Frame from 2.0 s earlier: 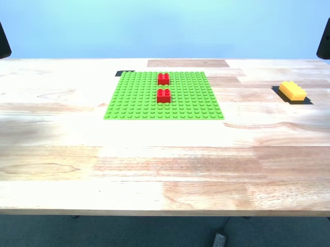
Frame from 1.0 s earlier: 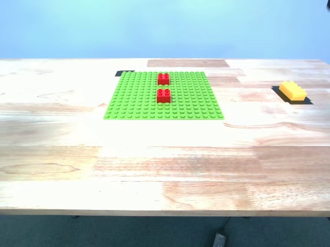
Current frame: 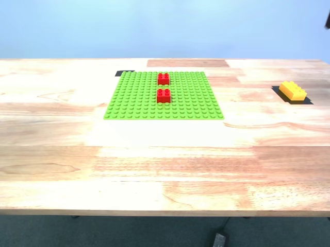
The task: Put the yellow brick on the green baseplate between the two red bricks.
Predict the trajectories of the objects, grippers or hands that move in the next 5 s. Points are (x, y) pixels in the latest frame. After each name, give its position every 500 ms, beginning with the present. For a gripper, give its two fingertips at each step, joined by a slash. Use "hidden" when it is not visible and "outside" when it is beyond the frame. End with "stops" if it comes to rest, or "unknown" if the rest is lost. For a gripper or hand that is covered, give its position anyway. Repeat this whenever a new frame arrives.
yellow brick: (293, 91) (293, 91) (293, 91) (293, 91) (286, 79) (249, 20) (187, 36) (165, 70) (162, 85) (164, 86) (165, 86)
right gripper: outside (293, 64)/(317, 63) (284, 86)/(306, 85) (282, 91)/(299, 88) (275, 79)/(290, 76) (240, 19)/(252, 17) (181, 41)/(189, 35) (160, 76)/(166, 69) (158, 91)/(162, 83) (160, 91)/(164, 83) (161, 91)/(165, 83)

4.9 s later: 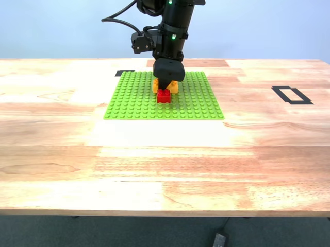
right gripper: (161, 91)/(166, 83) (160, 91)/(164, 83) (168, 84)/(171, 79) (166, 82)/(169, 79) (163, 83)/(165, 81) (163, 83)/(164, 81) (199, 19)/(201, 17) outside outside outside outside

